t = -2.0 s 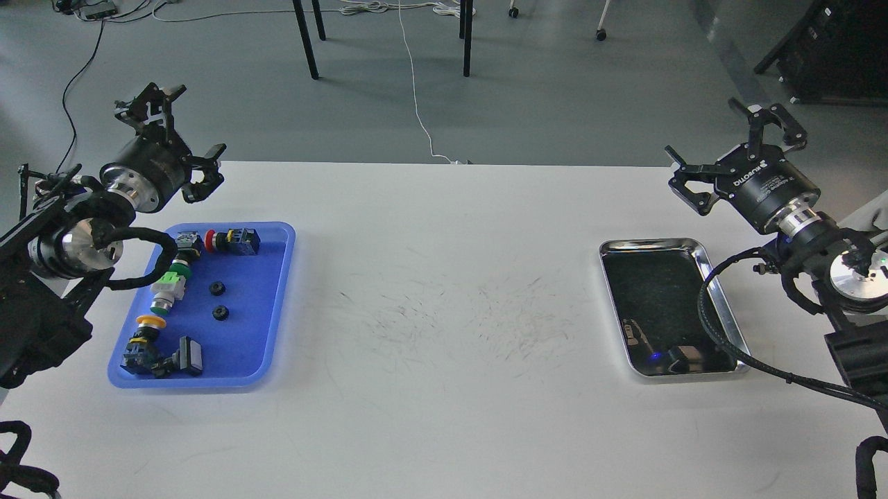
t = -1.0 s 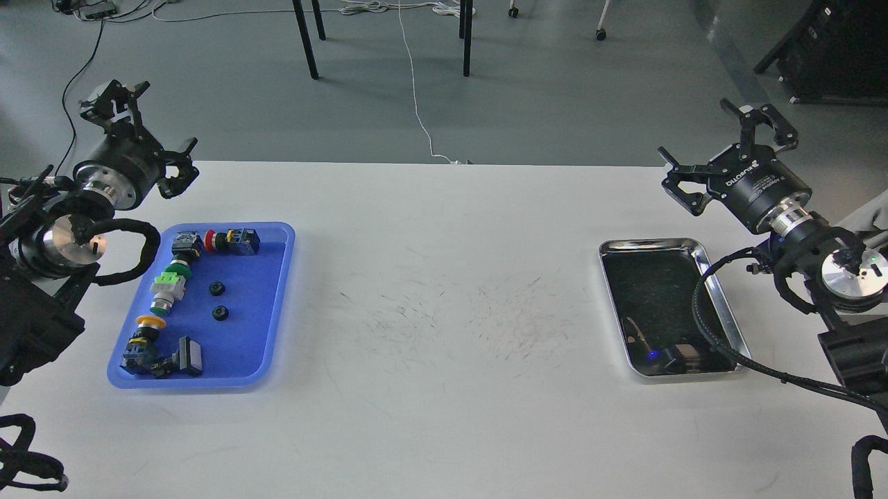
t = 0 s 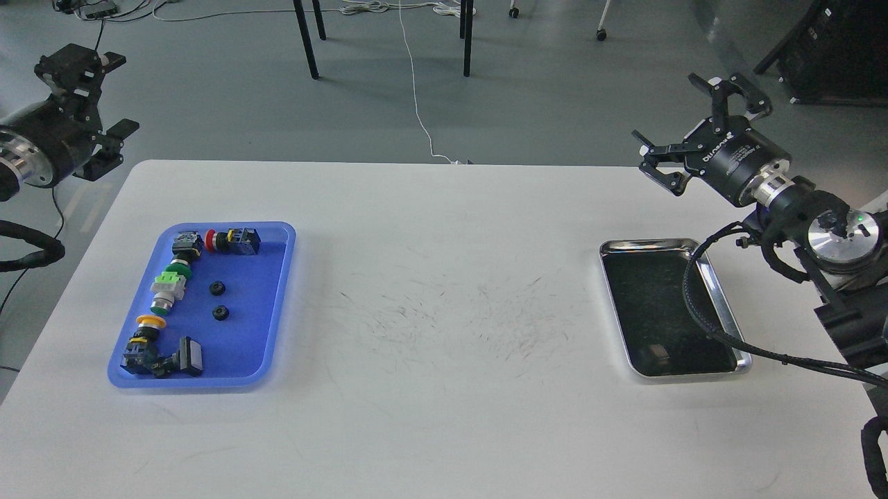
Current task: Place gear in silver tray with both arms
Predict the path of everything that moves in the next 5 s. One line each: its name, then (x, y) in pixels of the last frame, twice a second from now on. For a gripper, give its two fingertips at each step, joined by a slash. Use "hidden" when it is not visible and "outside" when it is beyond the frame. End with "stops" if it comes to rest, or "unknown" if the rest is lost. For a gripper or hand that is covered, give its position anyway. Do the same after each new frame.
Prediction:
robot's left gripper: (114, 60)/(131, 121) (158, 123)/(124, 161) (217, 205)/(161, 211) (223, 219)/(164, 216) (234, 243)/(178, 246) (239, 277)/(186, 285) (238, 282)/(184, 286) (240, 282)/(189, 283) (238, 288)/(198, 288) (232, 287)/(210, 287) (222, 290)/(219, 290)
robot's right gripper: (690, 79)/(639, 130) (666, 61)/(615, 117) (667, 64)/(615, 118) (678, 81)/(627, 133) (684, 73)/(631, 126) (684, 76)/(632, 129) (683, 79)/(631, 131) stops

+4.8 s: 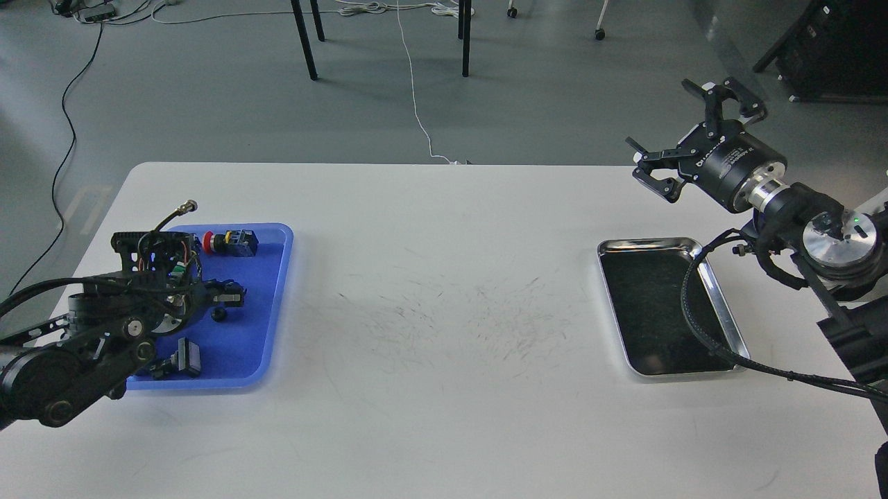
robot's left gripper: (224, 291)/(219, 291) (229, 227)/(225, 226) (352, 66)/(348, 65) (557, 250)/(553, 248) (517, 296)/(514, 294) (518, 314)/(512, 311) (527, 337)/(518, 333) (548, 355)/(514, 339) (581, 313)/(529, 300) (483, 97)/(448, 138) (231, 55)/(254, 117)
robot's right gripper: (684, 84)/(633, 136) (683, 88)/(632, 140) (697, 92)/(645, 144) (723, 91)/(671, 143) (747, 78)/(691, 131) (749, 82)/(693, 135) (753, 83)/(697, 136) (752, 84)/(696, 137) (746, 85)/(691, 138) (754, 66)/(697, 122) (659, 15)/(627, 91)

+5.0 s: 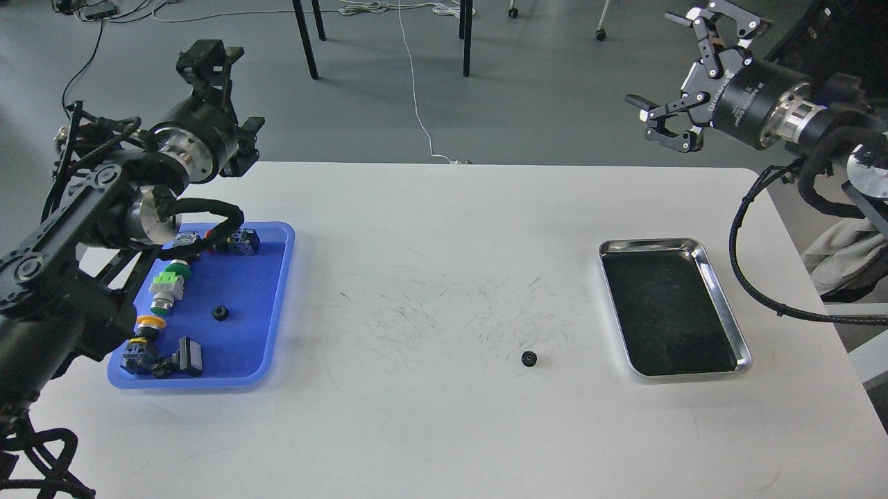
small black gear: (529, 359) (529, 359) (529, 359) (529, 359) (529, 359) (529, 359) (529, 359) (529, 358) (511, 312) (602, 276) (656, 270)
robot's left gripper: (225, 58)/(250, 120) (172, 149)/(210, 201) (156, 147)/(198, 198) (135, 137)/(180, 189) (130, 133)/(176, 184) (128, 132)/(175, 183) (128, 131)/(175, 182) (129, 131)/(175, 183) (126, 131)/(173, 182) (121, 131)/(167, 182) (113, 128)/(159, 180)
robot's right gripper: (652, 15)/(623, 92) (499, 242)/(554, 269) (489, 360)/(549, 353) (492, 358)/(549, 348) (486, 367)/(542, 357) (503, 366)/(554, 353) (510, 365)/(550, 355) (521, 356)/(537, 352) (504, 325)/(510, 324) (638, 220)/(644, 222) (653, 269)/(660, 271)

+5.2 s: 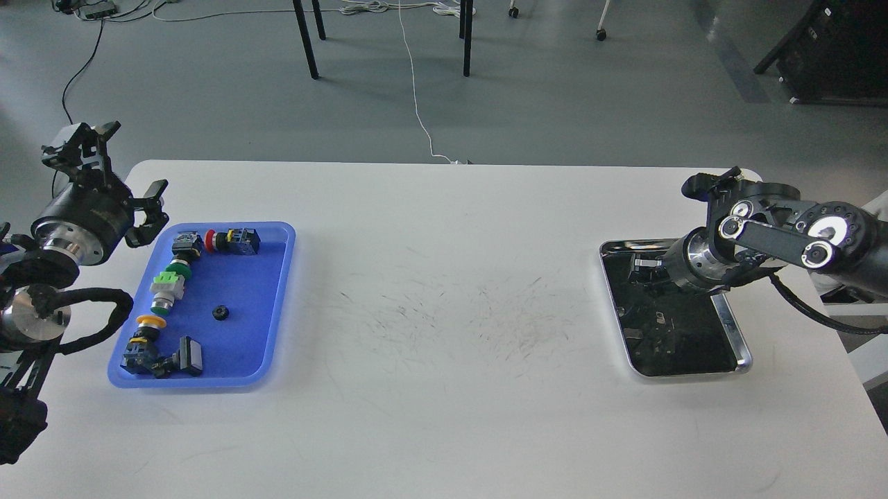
robot's left gripper: (112, 127)/(158, 179) (109, 122)/(156, 175) (108, 121)/(155, 174) (81, 125)/(129, 179) (61, 102)/(101, 163) (167, 230)/(133, 264) (220, 281)/(168, 280) (237, 305)/(190, 293) (232, 313)/(195, 303) (224, 317)/(217, 315) (228, 293)/(223, 292)
robot's right gripper: (649, 284)/(656, 286) (643, 280)/(666, 286) (608, 232)/(649, 244) outside/(585, 32) (716, 53)/(656, 102) (686, 161)/(636, 200) (685, 159)/(634, 199) (691, 161)/(640, 201) (691, 160)/(640, 201) (692, 161)/(642, 201) (698, 157)/(646, 197)

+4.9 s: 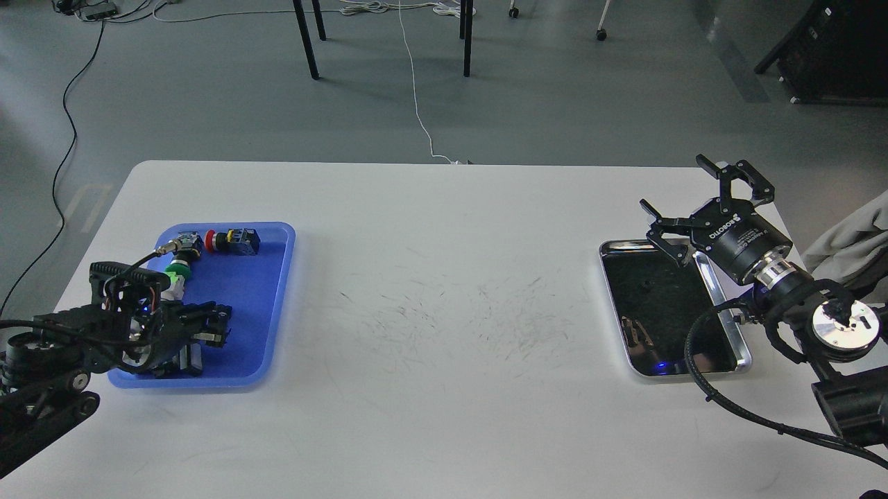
robot's left gripper: (224, 310)/(219, 309) (317, 143)/(312, 141) (582, 263)/(576, 260) (544, 319)/(538, 316) (541, 363)/(534, 359) (545, 373)/(525, 362) (573, 370)/(525, 346) (543, 140)/(496, 167) outside/(264, 58) (72, 51)/(105, 119) (58, 80)/(87, 145)
robot's right gripper: (697, 158)/(645, 199) (712, 148)/(659, 190) (734, 150)/(680, 191) (738, 146)/(683, 187) (742, 141)/(686, 182) (750, 136)/(692, 175) (745, 138)/(688, 177) (737, 111)/(679, 156) (576, 88)/(557, 160) (457, 316)/(515, 318) (537, 336)/(590, 317)

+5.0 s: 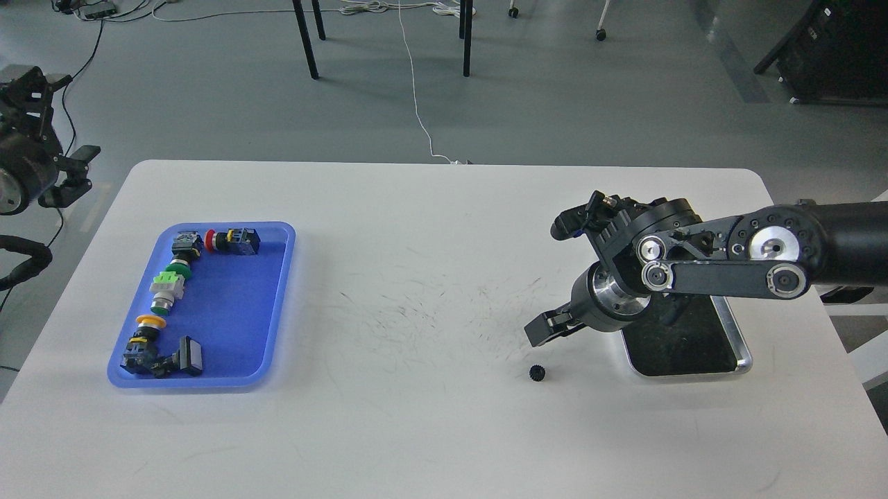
small black gear: (536, 373) (536, 373) (536, 373) hidden hidden (536, 373) (525, 366) (566, 267) (685, 261) (681, 313) (673, 331)
robot's left gripper: (58, 80)/(87, 145) (49, 81)/(80, 145) (33, 77)/(67, 142) (33, 77)/(67, 142) (30, 80)/(64, 144) (30, 80)/(63, 144) (26, 77)/(60, 141) (21, 78)/(55, 142) (24, 79)/(58, 143) (22, 76)/(56, 140) (17, 68)/(52, 134)
robot's right gripper: (536, 337)/(589, 317) (488, 391)/(540, 367) (506, 368)/(556, 344) (498, 385)/(543, 361) (510, 389)/(549, 367) (523, 373)/(540, 363) (518, 359)/(522, 357) (553, 238)/(557, 238) (684, 259)/(688, 260) (682, 309)/(686, 309) (660, 327)/(690, 329)

